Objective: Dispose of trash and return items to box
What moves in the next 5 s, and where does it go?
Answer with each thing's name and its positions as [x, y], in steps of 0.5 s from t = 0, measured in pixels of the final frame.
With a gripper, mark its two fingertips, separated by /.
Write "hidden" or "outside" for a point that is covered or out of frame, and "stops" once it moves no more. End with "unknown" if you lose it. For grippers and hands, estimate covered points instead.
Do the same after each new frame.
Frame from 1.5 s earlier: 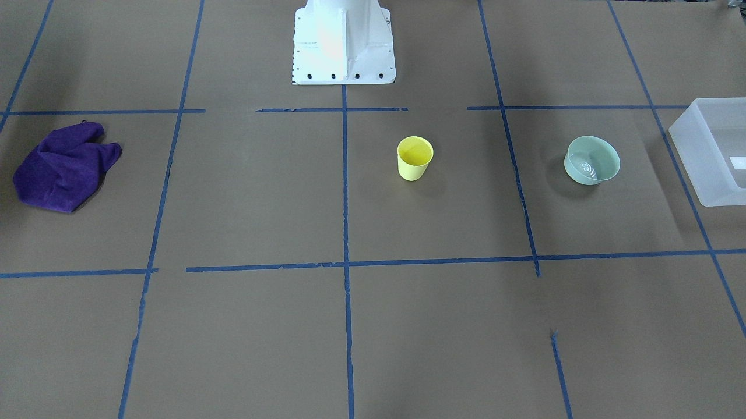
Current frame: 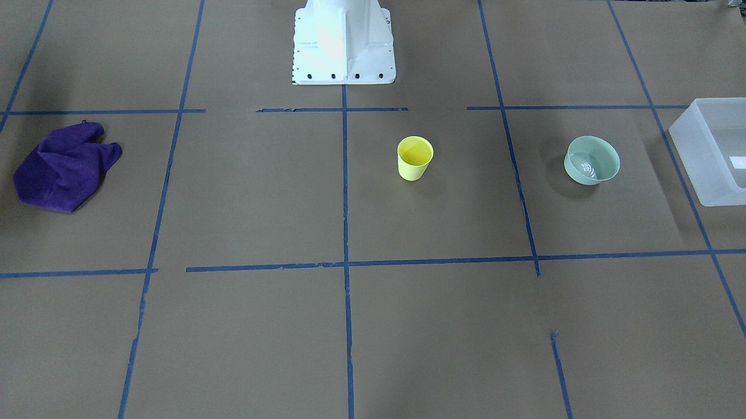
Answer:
yellow cup: [415, 158] [415, 158] [415, 158] [415, 158] [415, 158] [415, 158] [415, 158] [450, 157] [499, 156] [547, 155] hidden
right gripper: outside outside [462, 143]/[508, 142] [440, 153]/[482, 151] [417, 163]/[455, 159] [416, 161]/[450, 159] [415, 160]/[445, 158] [455, 158]/[479, 157] [511, 155]/[527, 156] [567, 152]/[576, 154] outside

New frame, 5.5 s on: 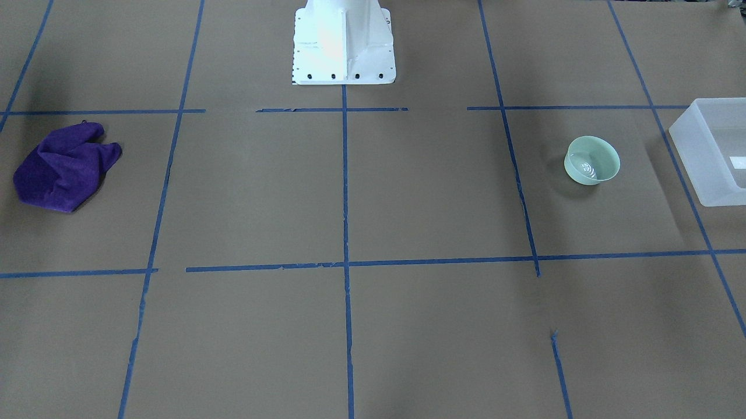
purple cloth: [64, 168] [64, 168] [64, 168] [64, 168] [64, 168] [64, 168] [64, 168] [64, 168] [62, 170] [20, 180] hidden
right gripper: outside outside outside outside [733, 142]/[741, 145] [735, 151]/[743, 154] [738, 162]/[744, 164] [738, 167]/[745, 170] [736, 167]/[745, 170] [733, 174]/[745, 178] [682, 173]/[716, 183]

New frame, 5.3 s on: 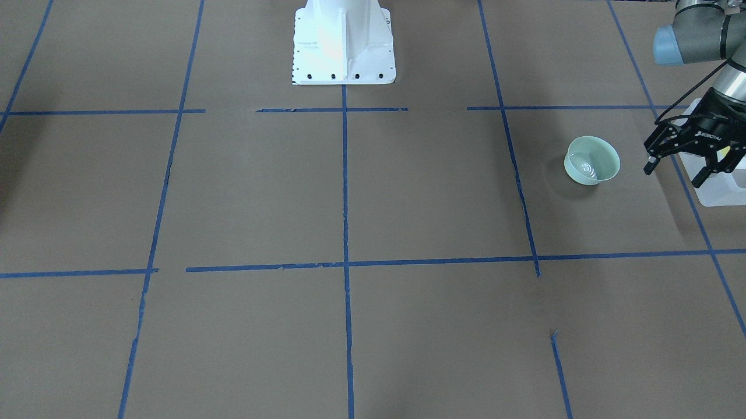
pale green bowl: [592, 161] [592, 161] [592, 161] [592, 161] [613, 151] [634, 140] hidden hidden hidden hidden hidden
right gripper: [647, 172]/[696, 186] [630, 169]/[672, 180] [614, 165]/[648, 175] [597, 162]/[624, 169] [626, 155]/[643, 160] [655, 149]/[663, 152] outside outside outside outside outside

